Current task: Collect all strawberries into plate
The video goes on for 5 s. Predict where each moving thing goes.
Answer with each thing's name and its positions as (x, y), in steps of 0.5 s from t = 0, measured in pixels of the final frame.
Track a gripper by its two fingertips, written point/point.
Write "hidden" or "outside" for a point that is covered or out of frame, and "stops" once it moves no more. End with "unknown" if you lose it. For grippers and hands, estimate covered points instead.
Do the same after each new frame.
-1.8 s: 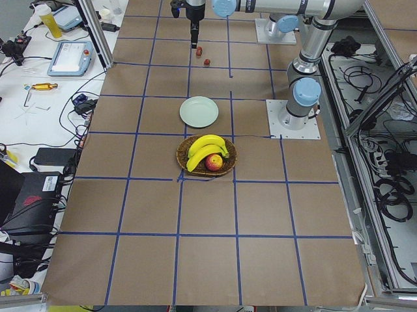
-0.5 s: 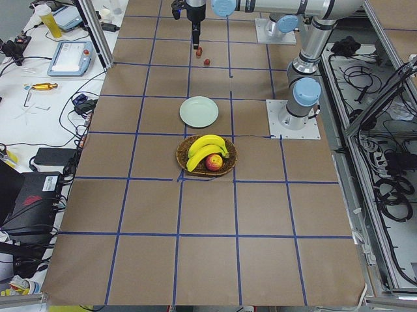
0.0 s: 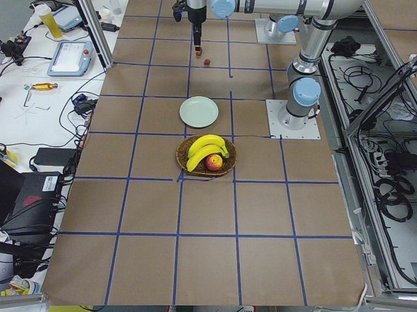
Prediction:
red strawberry: (199, 49) (199, 49) (199, 49) (199, 49) (199, 49) hidden hidden hidden hidden (192, 49) (194, 61)
robot's right gripper: (198, 16)/(198, 7) (198, 37)/(199, 30) (198, 44)/(202, 38) (195, 41)/(204, 35) (195, 45)/(206, 40) (196, 50)/(207, 46) (198, 53)/(206, 50) (199, 53)/(203, 51) (197, 50)/(201, 49) (194, 54)/(197, 52) (208, 72)/(210, 69)

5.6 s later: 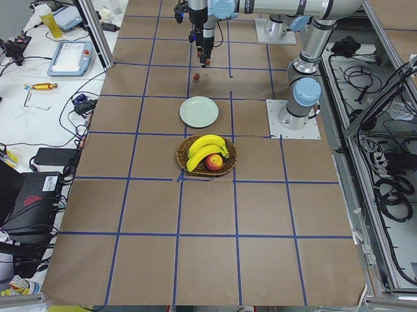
red strawberry: (199, 53) (199, 53) (199, 53) (200, 54) (200, 59) (203, 65) (208, 76) stops
robot's right gripper: (205, 68)/(210, 60) (200, 58)/(205, 50) (202, 60)/(207, 50) (202, 58)/(205, 53) (199, 59)/(201, 56) (208, 71)/(210, 69) (211, 77)/(213, 72) (208, 68)/(212, 59) (206, 67)/(209, 58) (208, 68)/(210, 63) (206, 65)/(207, 62)

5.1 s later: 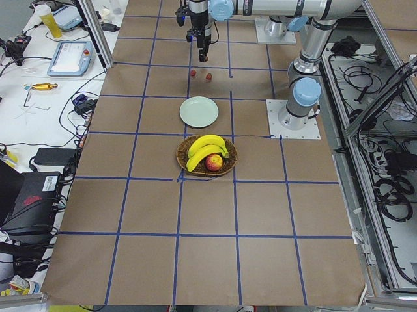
red strawberry: (204, 59) (209, 67) (208, 75) (205, 83) stops
robot's left gripper: (202, 54)/(202, 42) (202, 52)/(202, 40) (203, 52)/(203, 40) (203, 52)/(203, 40) (203, 52)/(203, 40) (202, 52)/(203, 39) (201, 52)/(201, 39) (201, 52)/(201, 40) (202, 54)/(202, 42) (202, 59)/(202, 48) (204, 78)/(204, 67)
robot's right gripper: (206, 65)/(207, 62) (214, 74)/(215, 71) (207, 80)/(209, 78) (205, 81)/(208, 75) (206, 60)/(210, 50) (207, 41)/(211, 30) (207, 23)/(209, 11) (208, 2)/outside outside stops

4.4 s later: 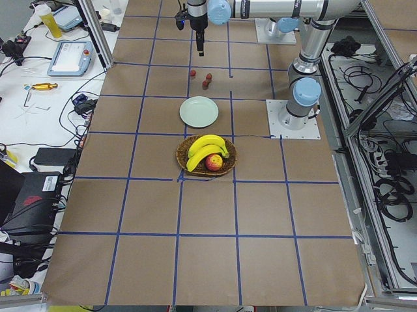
red strawberry: (205, 83) (205, 83) (205, 83) (205, 84) (204, 88) (202, 91) (202, 96) (203, 105) stops
robot's left gripper: (202, 57)/(202, 45) (204, 75)/(204, 64) (203, 85)/(201, 74) (204, 88)/(203, 79) (205, 88)/(205, 85) (202, 87)/(202, 83) (202, 102)/(202, 98) (201, 103)/(202, 95) (203, 84)/(203, 74) (208, 81)/(207, 71) (208, 80)/(208, 75)

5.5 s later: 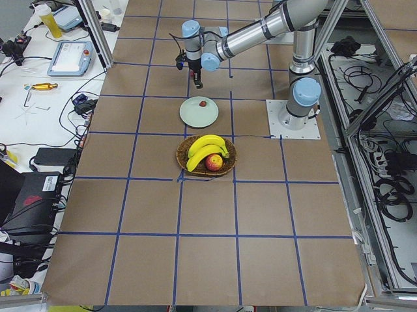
red strawberry: (193, 73) hidden hidden hidden (193, 73) hidden hidden hidden (193, 108) stops
red strawberry: (199, 85) (203, 103) (205, 108) (207, 112) (210, 115) stops
robot's left gripper: (199, 89)/(199, 85) (203, 107)/(203, 104) (198, 97)/(199, 87) (195, 79)/(192, 68) (193, 78)/(191, 69) (191, 76)/(190, 72) (187, 91)/(187, 87) (197, 109)/(198, 105) (194, 94)/(195, 82) (191, 56)/(192, 45) (192, 44)/(193, 32)

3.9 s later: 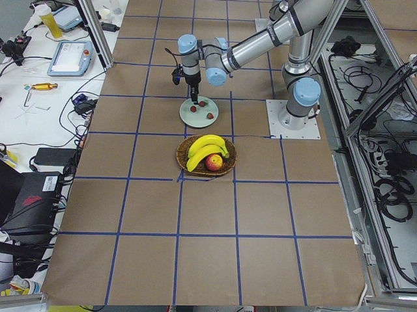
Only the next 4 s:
robot's left gripper: (196, 103)/(197, 94) (191, 65)/(192, 54) (192, 43)/(193, 31) (191, 48)/(191, 36) stops

